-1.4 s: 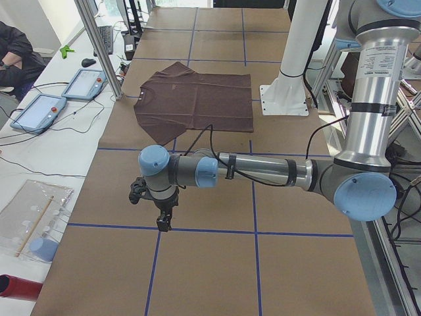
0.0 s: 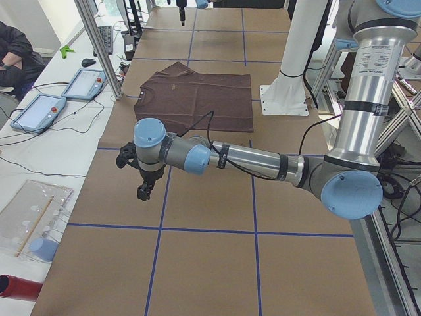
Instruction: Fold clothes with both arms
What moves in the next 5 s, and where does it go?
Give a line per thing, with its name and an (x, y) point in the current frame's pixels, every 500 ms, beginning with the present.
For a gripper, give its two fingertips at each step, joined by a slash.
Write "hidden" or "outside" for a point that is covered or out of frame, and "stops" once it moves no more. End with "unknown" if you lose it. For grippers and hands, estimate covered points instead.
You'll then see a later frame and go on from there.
robot's left gripper: (147, 197)/(159, 177) (139, 189)/(152, 169) (139, 189)/(151, 169) (138, 188)/(151, 169) (138, 188)/(150, 168) (137, 187)/(150, 168) (137, 187)/(150, 167) (137, 187)/(150, 168) (137, 188)/(149, 169) (127, 174)/(139, 156) (143, 144)/(149, 128)
robot's right gripper: (184, 27)/(182, 22) (172, 44)/(172, 39) (174, 62)/(175, 55) (176, 65)/(177, 58) (177, 65)/(178, 60) (177, 64)/(177, 64) (172, 64)/(172, 63) (170, 71)/(170, 71) (172, 79)/(172, 79) (173, 80)/(173, 76) (178, 67)/(180, 60)

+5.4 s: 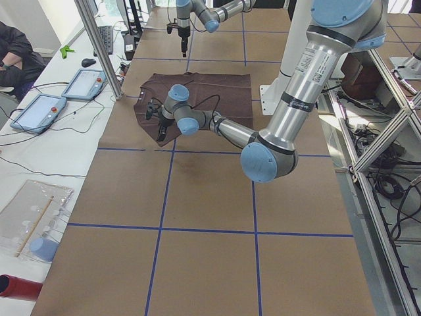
robot's left gripper: (158, 140)/(160, 126) (158, 147)/(160, 134) (162, 148)/(164, 135) (162, 148)/(164, 137) (162, 147)/(163, 138) (162, 141)/(162, 138) (160, 127)/(160, 127) (162, 108)/(162, 108) (168, 103)/(168, 103) (170, 104)/(170, 96) (181, 108)/(183, 96)
robot's right gripper: (185, 57)/(187, 51) (186, 58)/(187, 51) (186, 58)/(187, 52) (186, 58)/(187, 52) (186, 58)/(188, 52) (187, 59)/(188, 52) (187, 59)/(188, 53) (188, 60)/(189, 53) (188, 60)/(189, 53) (188, 60)/(189, 53) (204, 64)/(205, 58)

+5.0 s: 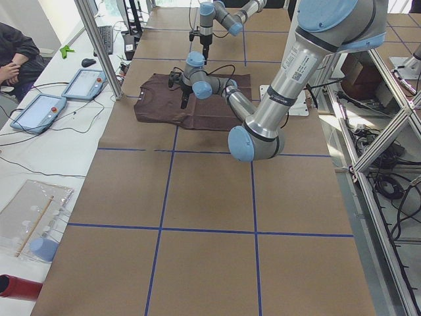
robot's left gripper: (182, 108)/(184, 96) (191, 111)/(194, 98) (192, 113)/(195, 101) (192, 114)/(195, 101) (192, 115)/(195, 102) (192, 115)/(195, 102) (192, 115)/(195, 102) (199, 118)/(200, 105) (225, 125)/(222, 112) (241, 130)/(236, 118) (247, 132)/(243, 121)
robot's right gripper: (205, 65)/(206, 58) (236, 75)/(237, 68) (247, 77)/(248, 70) (248, 78)/(249, 71) (248, 78)/(249, 71) (247, 77)/(248, 73) (247, 76)/(247, 75) (247, 75)/(247, 75) (244, 72)/(244, 72) stops

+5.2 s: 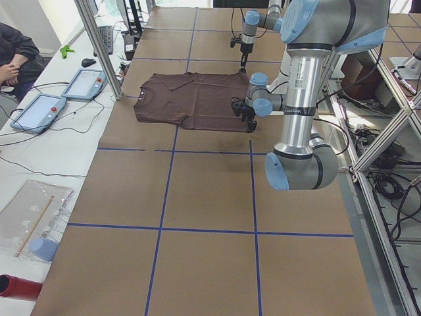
brown T-shirt: (195, 101) (195, 101) (195, 101) (196, 101) (197, 101) (201, 100) (209, 97) (206, 97) (203, 97) (199, 97) (196, 98)
robot's left gripper: (249, 133)/(244, 122) (251, 134)/(246, 125) (253, 134)/(249, 126) (253, 131)/(252, 129) (255, 125)/(254, 125) (257, 115)/(257, 115) (267, 99)/(267, 98) (264, 93)/(264, 92) (233, 92)/(233, 92) (204, 103)/(204, 102) (182, 115)/(182, 114)
robot's right gripper: (243, 71)/(243, 71) (242, 70)/(242, 70) (241, 70)/(241, 70) (241, 69)/(241, 69) (240, 68)/(240, 68) (243, 63)/(243, 63) (259, 51)/(259, 51) (253, 48)/(253, 48) (223, 49)/(223, 49) (203, 52)/(203, 52) (189, 57)/(189, 57)

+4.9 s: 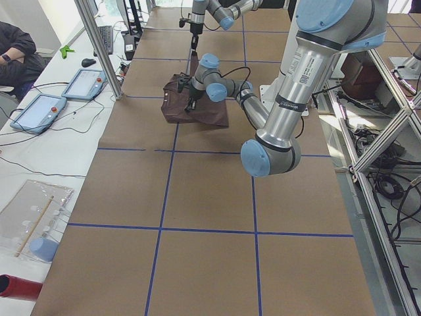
brown T-shirt: (196, 98) (195, 99) (193, 100) (192, 100) (192, 100) (192, 100) (193, 99) (203, 94) (213, 89) (219, 86) (223, 85)
robot's left gripper: (186, 112)/(186, 112) (174, 121)/(174, 120) (172, 116)/(172, 116) (170, 116)/(170, 113) (170, 116)/(170, 104) (169, 112)/(170, 99) (169, 110)/(170, 97) (169, 109)/(170, 96) (169, 108)/(169, 95) (172, 105)/(172, 92) (201, 102)/(200, 90)
robot's right gripper: (192, 56)/(192, 55) (178, 61)/(178, 60) (173, 64)/(173, 64) (173, 65)/(174, 63) (186, 63)/(189, 59) (205, 71)/(208, 66) (210, 73)/(212, 69) (213, 72)/(213, 72) (234, 67)/(234, 67) (264, 59)/(264, 59) (256, 61)/(256, 58)

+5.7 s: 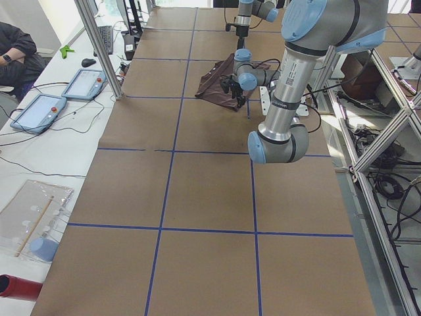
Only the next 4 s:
brown T-shirt: (230, 84) (227, 85) (224, 87) (218, 91) (206, 96) (198, 98) (193, 99) stops
robot's left gripper: (239, 109)/(234, 101) (238, 110)/(234, 104) (231, 106)/(231, 106) (201, 112)/(201, 112) (165, 110)/(165, 110) (155, 110)/(155, 106) (154, 112)/(155, 100) (164, 111)/(165, 98) (172, 108)/(173, 95)
robot's right gripper: (238, 59)/(240, 56) (237, 59)/(239, 56) (237, 59)/(238, 56) (237, 59)/(238, 56) (235, 61)/(236, 58) (233, 64)/(234, 61) (230, 68)/(232, 64) (225, 79)/(226, 71) (228, 86)/(227, 77)

